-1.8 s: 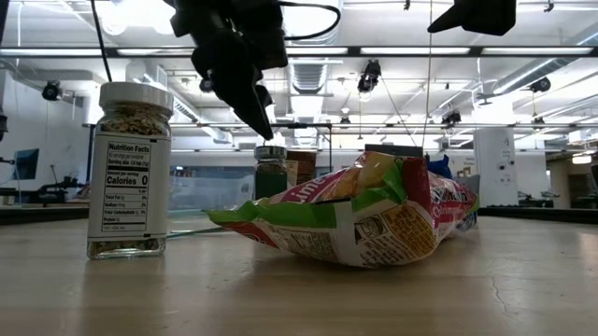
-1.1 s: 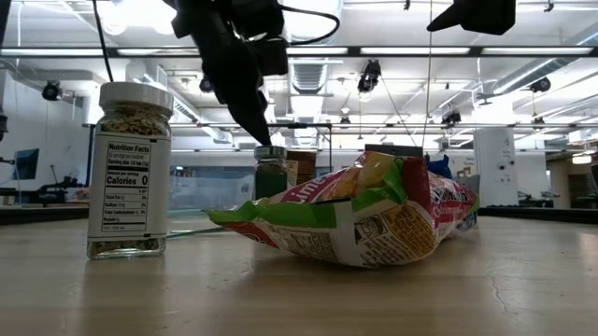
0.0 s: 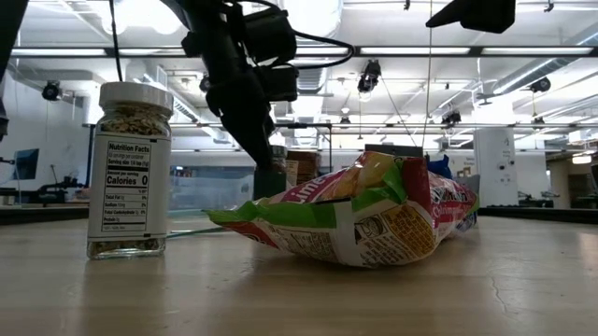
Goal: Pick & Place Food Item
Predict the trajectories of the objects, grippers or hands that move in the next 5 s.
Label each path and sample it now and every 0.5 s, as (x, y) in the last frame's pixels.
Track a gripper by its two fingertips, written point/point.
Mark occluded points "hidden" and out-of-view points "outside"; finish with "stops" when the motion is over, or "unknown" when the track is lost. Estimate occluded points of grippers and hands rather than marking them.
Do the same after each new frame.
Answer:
green-labelled spice jar: (270, 187) (272, 133) (306, 41) (320, 2) (320, 0) (324, 1) (327, 1) (328, 1) (329, 1) (320, 7) (310, 47)
robot's left gripper: (272, 172)/(269, 169) (271, 122)/(269, 114) (299, 14)/outside outside outside outside (305, 10)/outside (312, 9)/outside outside (304, 7)/outside (291, 55)/(295, 43)
robot's right gripper: outside/(427, 26) outside/(387, 41) outside/(334, 27) outside/(311, 23) outside/(316, 17) outside/(321, 22) outside/(323, 19) outside/(324, 19) outside/(325, 21) outside/(326, 32) outside/(368, 26)

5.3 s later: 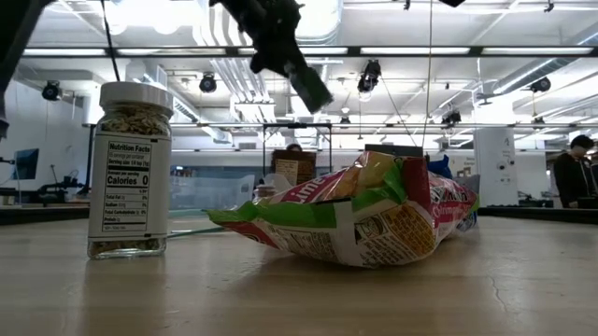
green-labelled spice jar: (306, 83) (317, 122) (319, 155) (311, 176) (303, 182) stops
robot's left gripper: (299, 76)/(305, 66) (311, 112)/(317, 106) (310, 147)/(316, 144) (309, 161)/(313, 159) (299, 173)/(302, 171) (302, 173)/(307, 171) (304, 147)/(312, 143) (283, 92)/(292, 78) (226, 94)/(238, 73) (186, 97)/(177, 53) (185, 77)/(116, 44)
robot's right gripper: outside/(388, 1) outside/(399, 1) outside/(408, 0) outside outside/(419, 4) outside/(427, 20) outside/(428, 19) outside/(426, 25) outside/(427, 29) outside/(428, 31) outside/(432, 37)

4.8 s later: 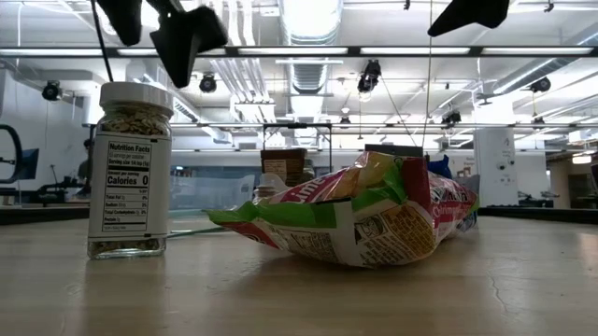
white-capped spice jar: (131, 171) (131, 171) (131, 171) (131, 171) (147, 157) (167, 141) (187, 124) (227, 111) (272, 100) (292, 124) (305, 156)
robot's left gripper: (184, 87)/(136, 48) (175, 96)/(89, 66) (180, 116)/(87, 96) (185, 128)/(93, 112) (177, 137)/(94, 124) (173, 136)/(119, 128) (204, 105)/(171, 89) (261, 82)/(260, 68) (278, 85)/(283, 77) (291, 105)/(297, 100) (305, 138)/(309, 134)

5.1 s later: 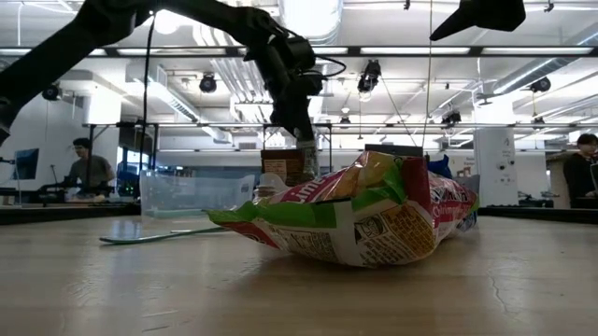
white-capped spice jar: (307, 162) (309, 177) (299, 187) stops
robot's left gripper: (305, 141)/(309, 137) (307, 159)/(312, 156) (303, 175)/(307, 172) (300, 176)/(306, 172) (293, 143)/(299, 136) (268, 108)/(273, 97) (220, 143)/(227, 136) (223, 162)/(234, 153) (228, 206)/(239, 201) (227, 223)/(238, 222) (235, 229)/(241, 228)

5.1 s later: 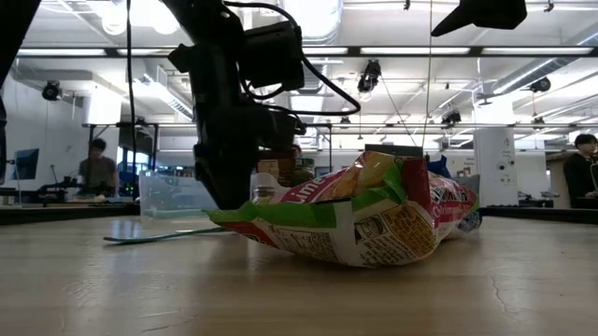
gold spoon with teal handle: (212, 232) (215, 231) (218, 230) (217, 231) (214, 232) (208, 232) (205, 232) (211, 227) (210, 204) (214, 169) (206, 138)
robot's left gripper: (237, 229)/(241, 228) (237, 228)/(237, 228) (237, 199)/(237, 199) (205, 201)/(207, 198) (193, 209)/(215, 201) (189, 240)/(211, 235) (200, 248)/(200, 248) (212, 232)/(212, 232) (213, 207)/(213, 207) (223, 169)/(223, 169) (210, 137)/(210, 137)

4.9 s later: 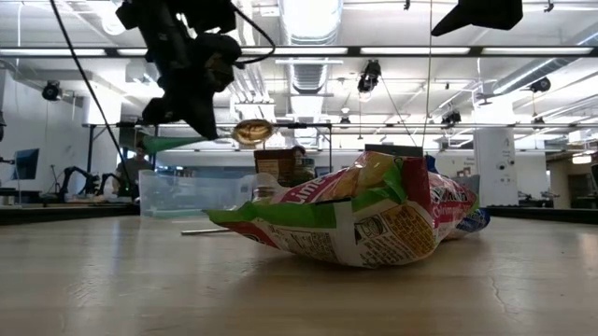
gold spoon with teal handle: (209, 138) (192, 139) (184, 148) (192, 168) (186, 183) (182, 192) (183, 200) (185, 206) stops
clear plastic bin: (197, 195) (197, 195) (197, 195) (197, 195) (188, 196) stops
robot's left gripper: (213, 140)/(213, 140) (192, 141)/(192, 141) (183, 149)/(183, 149) (190, 169)/(190, 169) (182, 182)/(182, 182) (178, 194)/(178, 194) (177, 208)/(177, 208) (177, 206)/(180, 206) (187, 180)/(200, 172) (251, 142)/(258, 132) (248, 128)/(259, 113)
robot's right gripper: outside/(433, 34) outside/(432, 34) outside/(432, 34) outside/(432, 34) outside/(432, 34) outside/(432, 34) outside/(433, 34) outside/(433, 34) outside/(433, 34) outside/(433, 35) (380, 8)/(404, 54)

